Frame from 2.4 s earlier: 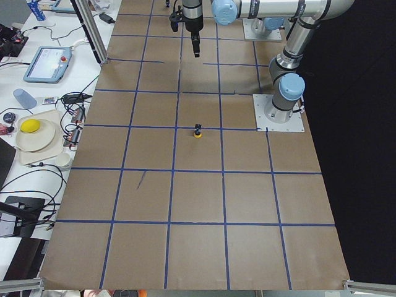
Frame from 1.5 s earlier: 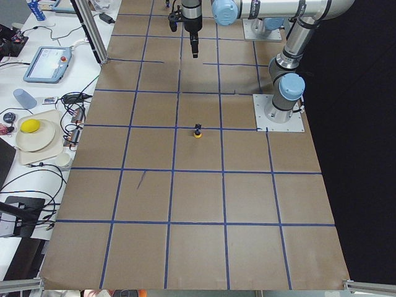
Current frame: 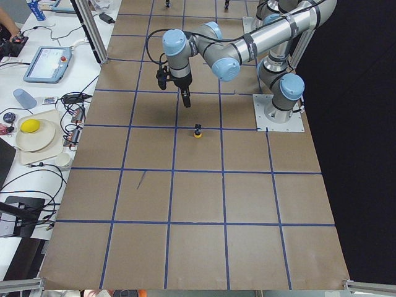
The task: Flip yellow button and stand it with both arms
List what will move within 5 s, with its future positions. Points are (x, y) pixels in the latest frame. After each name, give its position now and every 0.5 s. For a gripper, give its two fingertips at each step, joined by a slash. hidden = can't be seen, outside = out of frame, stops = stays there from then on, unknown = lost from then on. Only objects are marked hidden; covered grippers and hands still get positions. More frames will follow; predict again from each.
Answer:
yellow push button with black body: (197, 131) (197, 131) (197, 131) (197, 131) (197, 131) (197, 131) (187, 113) (176, 76) hidden hidden hidden
robot's left gripper: (189, 105)/(186, 90) (193, 120)/(190, 105) (197, 136)/(194, 121) (201, 138)/(199, 123) (203, 137)/(200, 125) (202, 134)/(201, 128) (195, 123)/(193, 116) (181, 78)/(178, 71) (180, 42)/(175, 36) (180, 15)/(174, 9) outside

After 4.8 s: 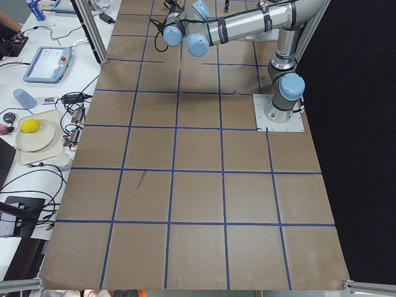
robot's left gripper: (182, 5)/outside outside outside outside outside outside outside outside (184, 11)/outside (178, 49)/(168, 35) (179, 63)/(176, 52)
robot's right gripper: outside outside outside outside outside outside outside outside outside (184, 6)/(186, 5) (190, 4)/(191, 2)

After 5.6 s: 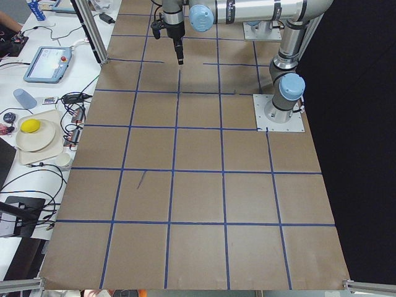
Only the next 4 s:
robot's left gripper: (181, 65)/(178, 54) (183, 60)/(179, 49) (184, 58)/(181, 47) (183, 58)/(181, 47) (184, 58)/(181, 46) (186, 58)/(185, 47) (189, 59)/(188, 47) (190, 60)/(190, 48) (191, 61)/(190, 49)
robot's right gripper: outside (197, 2)/outside (197, 3)/outside (197, 4)/(196, 1) (200, 3)/outside outside outside outside outside

